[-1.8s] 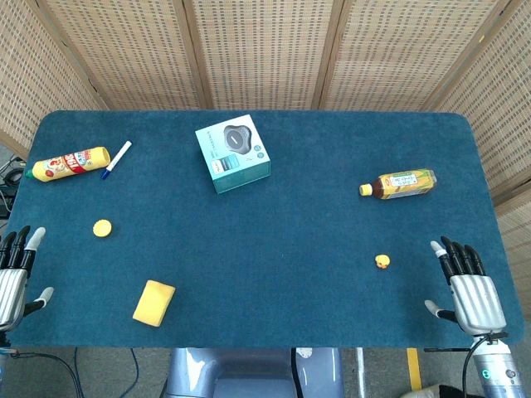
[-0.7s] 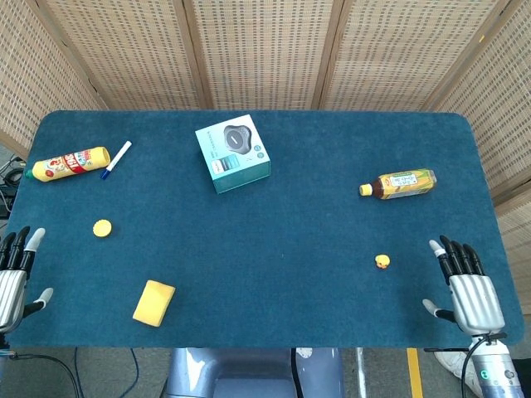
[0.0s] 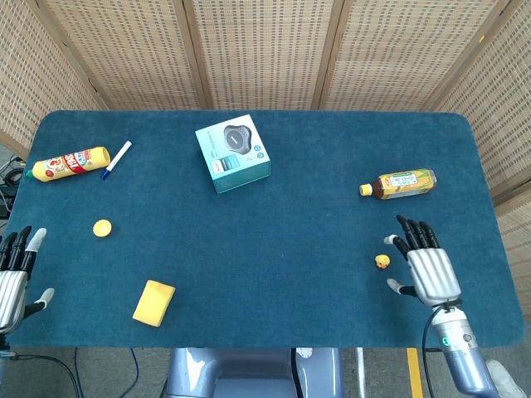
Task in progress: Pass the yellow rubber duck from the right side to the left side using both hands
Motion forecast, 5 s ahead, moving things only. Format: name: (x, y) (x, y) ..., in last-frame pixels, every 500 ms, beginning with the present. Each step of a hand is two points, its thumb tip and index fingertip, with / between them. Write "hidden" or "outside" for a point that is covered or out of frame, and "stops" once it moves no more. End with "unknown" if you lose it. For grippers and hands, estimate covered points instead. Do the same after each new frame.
yellow rubber duck: (382, 261) (382, 261) (382, 261) (382, 261) (382, 261) (382, 261) (382, 262) (380, 261) (361, 254) (301, 255) (259, 251)
left robot hand: (52, 290)/(44, 230) (53, 290)/(46, 230) (55, 291)/(49, 231) (57, 291)/(52, 232) (59, 291)/(55, 232) (62, 292)/(58, 233) stops
right robot hand: (389, 281)/(386, 240) (383, 276)/(381, 243) (380, 273)/(379, 245) (380, 273)/(381, 247) (380, 270)/(381, 249) (381, 270)/(381, 250) (381, 270)/(382, 254) (378, 269)/(380, 252) (360, 262)/(361, 245) (302, 264)/(298, 247) (261, 260)/(255, 244)

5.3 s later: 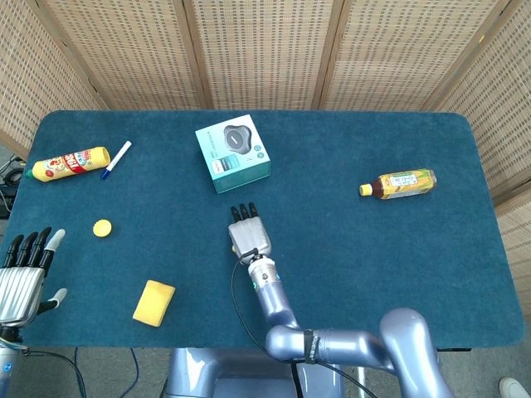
yellow rubber duck: (238, 248) (228, 253) stops
left robot hand: (65, 290)/(63, 231) (66, 289)/(64, 231) (66, 291)/(63, 232) (65, 289)/(62, 231) (73, 291)/(73, 232) (96, 276)/(102, 219) (144, 257)/(157, 210) (190, 254)/(203, 221) (209, 259)/(220, 232) (215, 264)/(225, 240) (219, 263)/(228, 243)
right robot hand: (241, 256)/(234, 240) (230, 260)/(224, 245) (240, 260)/(225, 224) (338, 235)/(333, 185) (400, 255)/(410, 200) (427, 269)/(444, 215) (434, 271)/(452, 217) (438, 269)/(457, 216) stops

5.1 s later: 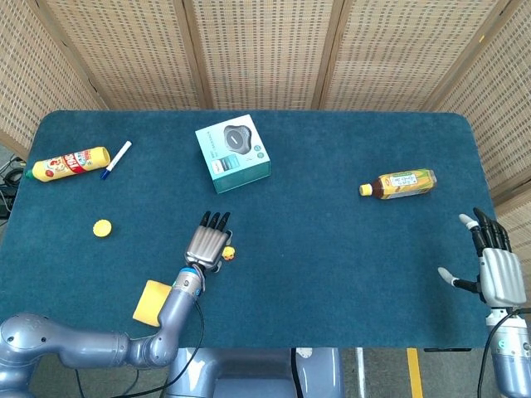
yellow rubber duck: (228, 253) (228, 254) (229, 255) (219, 243) (169, 224) (125, 221) (97, 225) (95, 227) (99, 227) stops
left robot hand: (220, 263)/(228, 244) (224, 262)/(230, 246) (226, 261)/(231, 247) (216, 250)/(221, 235) (166, 231)/(170, 216) (122, 229)/(125, 213) (94, 232)/(96, 216) (94, 234)/(95, 219) (96, 231)/(97, 205) (98, 226)/(97, 187) (87, 239)/(78, 189)
right robot hand: (441, 269)/(461, 216) (439, 270)/(459, 217) (438, 270)/(459, 217) (440, 270)/(460, 217) (437, 272)/(456, 219) (434, 273)/(451, 220) (431, 273)/(448, 221) (432, 273)/(449, 221) (432, 272)/(449, 221) (432, 272)/(450, 221) (430, 275)/(445, 222)

